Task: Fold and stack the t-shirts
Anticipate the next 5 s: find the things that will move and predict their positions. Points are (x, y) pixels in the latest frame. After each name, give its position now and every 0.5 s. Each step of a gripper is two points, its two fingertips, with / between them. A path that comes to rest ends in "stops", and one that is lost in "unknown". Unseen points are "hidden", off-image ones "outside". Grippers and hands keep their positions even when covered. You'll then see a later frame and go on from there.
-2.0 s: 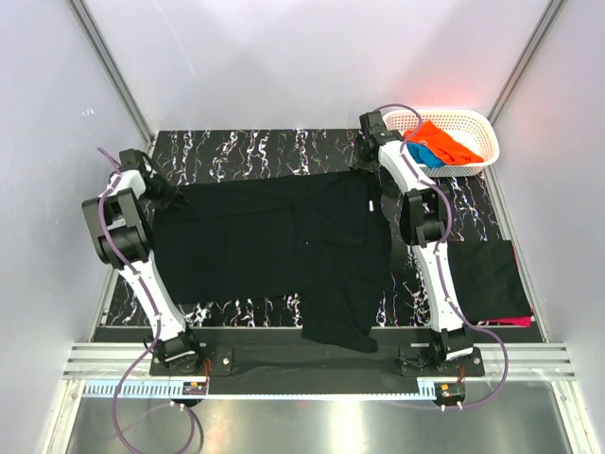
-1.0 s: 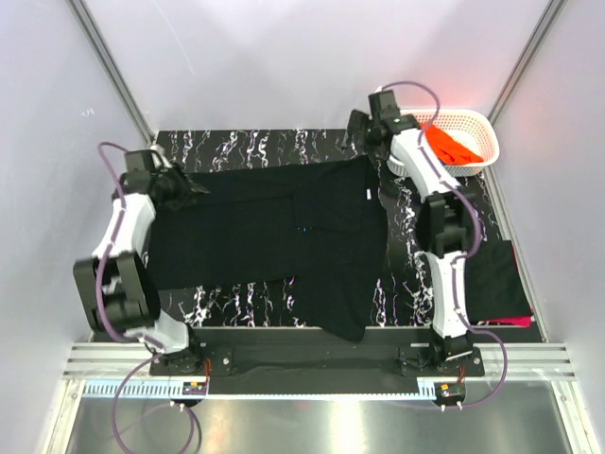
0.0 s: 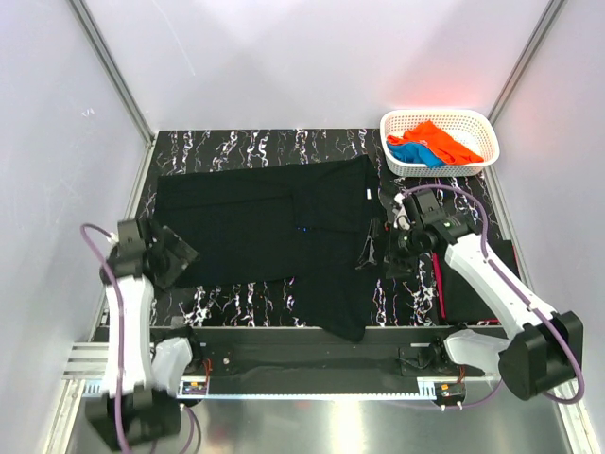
black t-shirt: (280, 235) (280, 235) (280, 235) (280, 235) (280, 235) (280, 235) (280, 236) (280, 236) (279, 235) (277, 230) (274, 218)
left gripper: (197, 254)/(176, 278) (167, 265)/(157, 290) (152, 270)/(148, 293) (152, 274)/(152, 294) (150, 279)/(151, 293) (151, 284)/(151, 292) (151, 287)/(150, 291) (151, 287)/(150, 291) (151, 286)/(150, 291) (147, 276)/(144, 281) (146, 249)/(144, 253)
right gripper: (357, 268)/(388, 276) (354, 279)/(384, 286) (352, 284)/(381, 291) (351, 282)/(378, 290) (365, 307)/(385, 312) (364, 314)/(379, 319) (358, 320)/(368, 325) (358, 322)/(365, 328) (357, 314)/(361, 317) (358, 274)/(362, 277) (359, 217)/(363, 221)

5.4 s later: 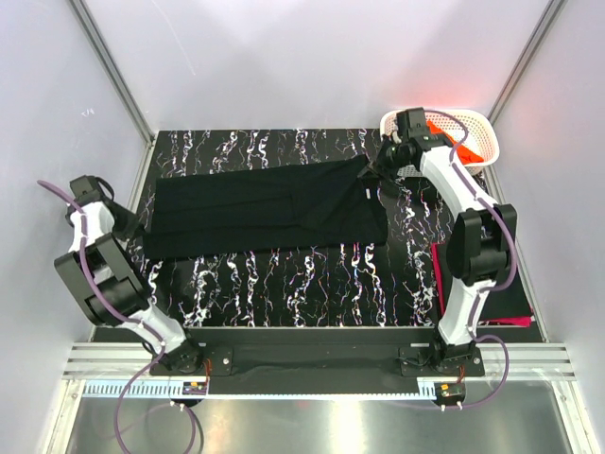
left gripper: (146, 229)/(144, 233) (149, 220)/(147, 224) (152, 212)/(150, 216) (153, 209)/(151, 213) (153, 209)/(151, 213) (152, 202)/(147, 210) (149, 191)/(138, 205) (232, 220)/(223, 228) (283, 220)/(276, 225) (291, 218)/(284, 222) (286, 216)/(280, 220)
right gripper: (359, 175)/(363, 178) (356, 165)/(360, 167) (354, 154)/(357, 157) (352, 156)/(356, 158) (351, 152)/(354, 155) (352, 148)/(359, 153) (357, 147)/(368, 156) (342, 176)/(355, 186) (338, 184)/(348, 193) (333, 197)/(340, 204) (330, 204)/(335, 210)

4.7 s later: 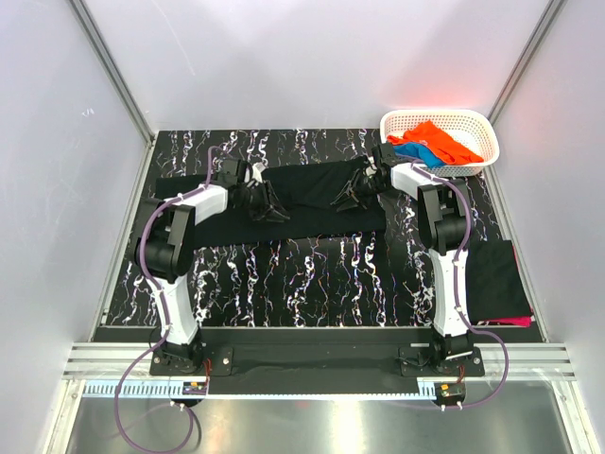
left gripper: (290, 218)/(284, 221) (284, 216)/(279, 220) (282, 215)/(276, 219) (279, 215)/(273, 219) (278, 213)/(273, 217) (277, 211)/(272, 215) (289, 211)/(283, 216) (303, 211)/(295, 218) (315, 210)/(306, 217) (319, 200)/(313, 204) (314, 186)/(310, 191)
right gripper: (331, 203)/(337, 210) (329, 204)/(335, 210) (328, 205)/(333, 209) (327, 206)/(332, 209) (319, 209)/(324, 212) (311, 212)/(315, 215) (331, 196)/(340, 205) (355, 188)/(366, 198) (359, 189)/(370, 199) (358, 195)/(365, 201) (354, 189)/(359, 194)

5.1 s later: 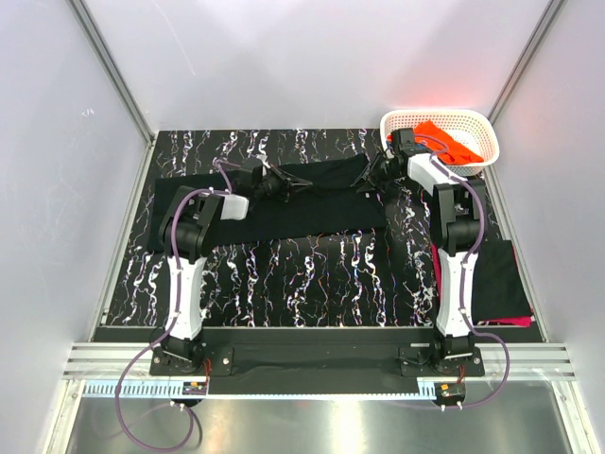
right gripper: (353, 185)/(357, 191) (348, 180)/(353, 183) (347, 184)/(352, 187) (347, 189)/(352, 191) (353, 179)/(358, 183) (347, 177)/(355, 184) (331, 191)/(340, 197) (333, 190)/(339, 195) (337, 182)/(342, 187) (338, 177)/(343, 181) (339, 175)/(343, 179)

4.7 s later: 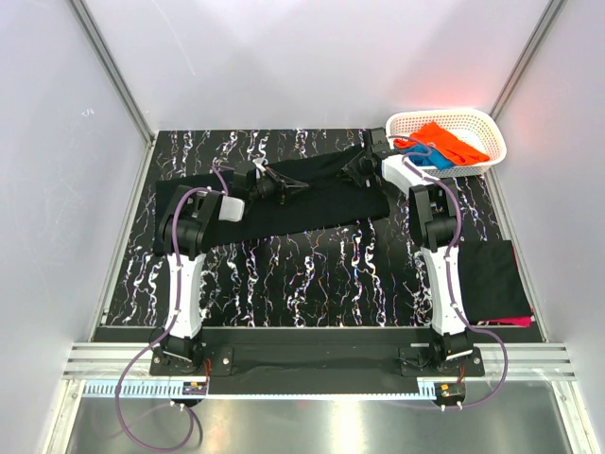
left gripper: (309, 185)/(306, 189) (309, 185)/(306, 189) (309, 190)/(306, 194) (308, 196)/(305, 199) (308, 199)/(304, 203) (308, 202)/(304, 205) (311, 197)/(307, 201) (314, 192)/(311, 197) (314, 186)/(310, 190) (306, 175)/(302, 180) (298, 164)/(294, 169)
right gripper: (337, 176)/(342, 180) (340, 174)/(345, 178) (345, 178)/(350, 181) (352, 182)/(356, 185) (350, 185)/(355, 187) (348, 185)/(353, 187) (345, 175)/(350, 178) (342, 165)/(348, 169) (339, 159)/(345, 163) (336, 161)/(343, 165) (334, 162)/(340, 166)

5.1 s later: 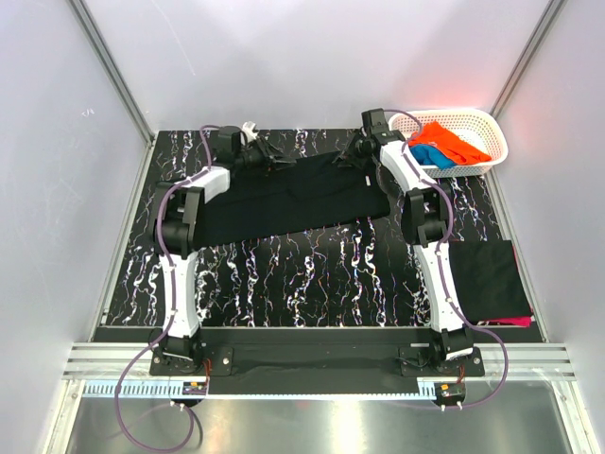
black t-shirt: (272, 199) (272, 199) (272, 199) (273, 199) (273, 199) (274, 205) (277, 217) (280, 229) (278, 235) (266, 235) (266, 235)
left gripper: (296, 161)/(292, 166) (311, 180)/(307, 184) (300, 183)/(296, 188) (275, 199)/(267, 203) (248, 219)/(234, 222) (245, 237)/(229, 239) (261, 253)/(246, 255) (289, 279)/(274, 279) (311, 278)/(291, 282) (284, 241)/(255, 251) (260, 253)/(230, 262)
right gripper: (333, 163)/(339, 166) (331, 163)/(338, 168) (329, 164)/(339, 171) (337, 181)/(352, 188) (346, 203)/(368, 209) (349, 210)/(374, 217) (346, 208)/(374, 214) (342, 200)/(372, 206) (330, 186)/(359, 191) (313, 176)/(341, 176) (312, 169)/(341, 169)

